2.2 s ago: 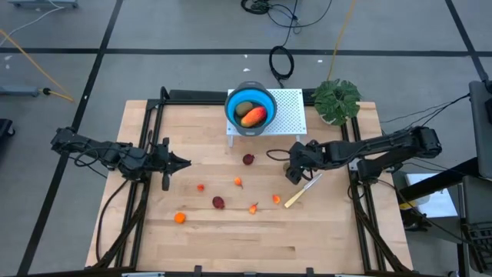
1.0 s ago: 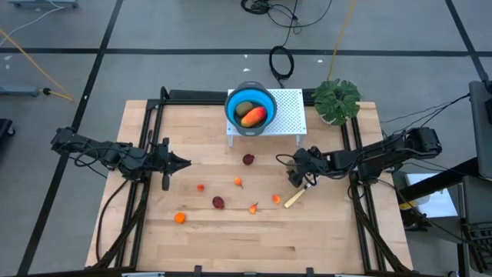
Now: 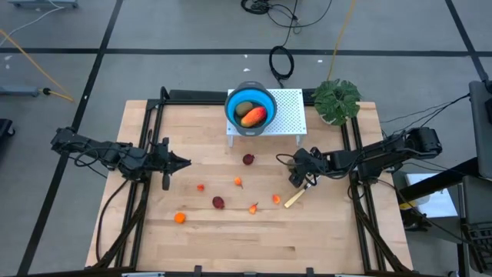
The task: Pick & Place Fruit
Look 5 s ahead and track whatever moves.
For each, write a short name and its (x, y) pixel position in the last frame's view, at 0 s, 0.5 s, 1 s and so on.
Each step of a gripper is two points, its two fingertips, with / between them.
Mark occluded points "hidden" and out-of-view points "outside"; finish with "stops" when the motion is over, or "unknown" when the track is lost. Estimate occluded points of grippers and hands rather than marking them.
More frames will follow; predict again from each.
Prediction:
brown kiwi: (292, 165) (284, 162) (277, 159) (270, 157) (270, 157) (269, 158) (269, 160) (269, 162) (269, 164) (270, 166) (271, 171)
robot's left gripper: (192, 163)/(192, 164) (192, 163)/(192, 164) (193, 163)/(193, 164) (193, 162)/(193, 163) (194, 162)/(194, 163) (206, 162)/(207, 167) (223, 162)/(225, 173) (242, 160)/(248, 172) (256, 161)/(264, 173) (263, 164)/(271, 177) (269, 163)/(277, 175)
robot's right gripper: (289, 170)/(295, 164) (277, 174)/(282, 169) (266, 161)/(266, 157) (270, 155)/(267, 152) (268, 155)/(268, 146) (266, 164)/(268, 153) (266, 170)/(267, 158) (267, 169)/(268, 158) (267, 170)/(267, 159) (268, 172)/(267, 162) (268, 176)/(267, 165)

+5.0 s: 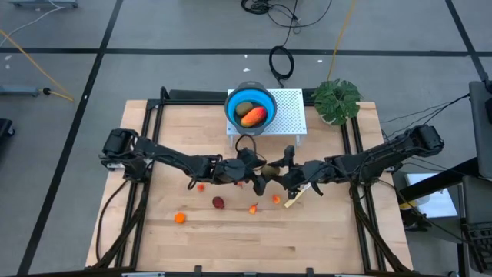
brown kiwi: (271, 171) (271, 171) (271, 172) (270, 173) (269, 173) (268, 172) (272, 152) (262, 110) (256, 101) stops
robot's left gripper: (269, 163)/(277, 175) (270, 164)/(276, 174) (271, 167)/(275, 174) (270, 170)/(274, 177) (263, 171)/(267, 178) (267, 165)/(272, 174) (273, 141)/(279, 151) (262, 103)/(269, 111) (255, 92)/(261, 99) (252, 94)/(257, 102) (254, 97)/(259, 104)
robot's right gripper: (268, 176)/(267, 165) (268, 175)/(267, 165) (268, 176)/(267, 164) (269, 181)/(269, 165) (275, 184)/(275, 168) (291, 179)/(291, 169) (299, 185)/(298, 185) (305, 183)/(305, 183) (310, 181)/(310, 181) (316, 180)/(316, 180) (317, 181)/(317, 181)

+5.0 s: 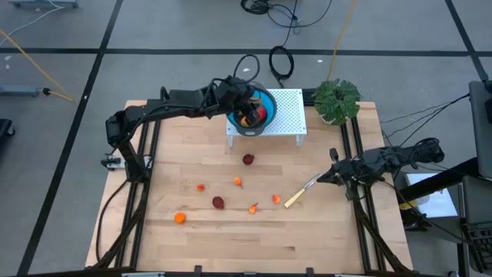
robot's left gripper: (254, 97)/(259, 104) (252, 94)/(258, 101) (252, 93)/(258, 101) (247, 86)/(256, 97) (239, 123)/(247, 135) (231, 163)/(239, 175) (218, 184)/(227, 195) (204, 199)/(215, 208) (193, 206)/(206, 212) (177, 213)/(192, 214) (171, 215)/(186, 214)

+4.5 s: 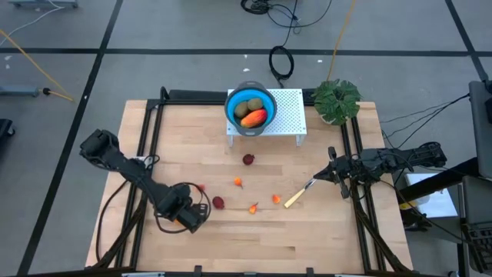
small round orange: (180, 218) hidden hidden (180, 218) (180, 218) (179, 218) hidden hidden hidden hidden (228, 177)
robot's left gripper: (177, 213)/(192, 214) (171, 215)/(186, 214) (170, 215)/(184, 215) (172, 213)/(187, 213) (172, 213)/(187, 214) (171, 217)/(185, 216) (171, 217)/(185, 217) (175, 218)/(184, 218) (186, 211)/(193, 210) (212, 187)/(216, 187) (232, 175)/(234, 180)

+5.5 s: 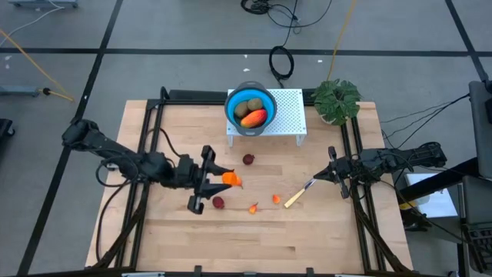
small round orange: (229, 178) (228, 180) (236, 156) (237, 129) (238, 112) (242, 102) (244, 98) (243, 102) (241, 104) (241, 106) (242, 108)
robot's left gripper: (233, 174)/(231, 185) (231, 176)/(228, 188) (240, 154)/(238, 161) (240, 125)/(243, 128) (234, 99)/(240, 103) (245, 91)/(250, 95) (246, 95)/(251, 100) (243, 99)/(248, 104) (240, 102)/(245, 107) (242, 104)/(246, 109) (242, 105)/(247, 110)

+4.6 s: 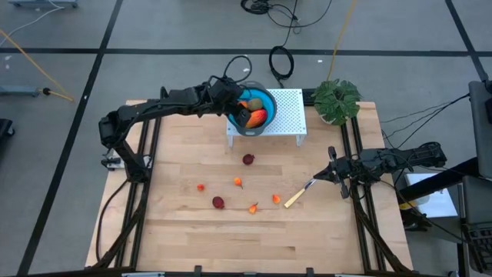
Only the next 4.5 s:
small round orange: (241, 106) (242, 108) (241, 110) (240, 112) (238, 116) stops
robot's left gripper: (242, 104)/(246, 109) (242, 106)/(247, 111) (241, 105)/(248, 113) (241, 105)/(250, 115) (242, 96)/(252, 106) (246, 103)/(252, 112) (252, 135)/(254, 139) (243, 166)/(243, 167) (228, 175)/(228, 176) (227, 187)/(227, 187)

